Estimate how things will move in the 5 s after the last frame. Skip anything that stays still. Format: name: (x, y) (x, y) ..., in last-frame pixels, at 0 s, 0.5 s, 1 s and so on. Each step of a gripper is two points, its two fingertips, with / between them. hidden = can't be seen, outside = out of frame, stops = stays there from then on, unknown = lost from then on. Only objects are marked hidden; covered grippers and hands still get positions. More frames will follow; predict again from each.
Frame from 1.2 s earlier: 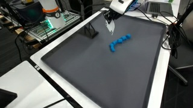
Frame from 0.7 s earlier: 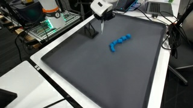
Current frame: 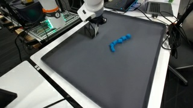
white dough scraper with markers: (96, 29) (94, 29) (93, 30) (93, 31) (93, 32) (93, 32) (93, 32) (93, 32) (93, 32) (91, 31) (90, 31)
gripper: (97, 25)/(97, 26) (95, 26)/(96, 26) (94, 27)/(95, 27) (94, 29)/(95, 29) (94, 29)/(95, 29) (95, 30)/(95, 30) (95, 30)/(95, 30) (95, 30)/(96, 30) (95, 30)/(95, 30) (91, 30)/(95, 31) (89, 29)/(98, 31)

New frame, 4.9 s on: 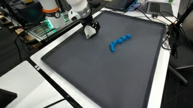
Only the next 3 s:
gripper: (89, 29)/(97, 31) (88, 28)/(97, 31) (87, 26)/(97, 29) (87, 24)/(96, 26) (85, 22)/(97, 22) (89, 14)/(103, 13) (96, 9)/(109, 5)

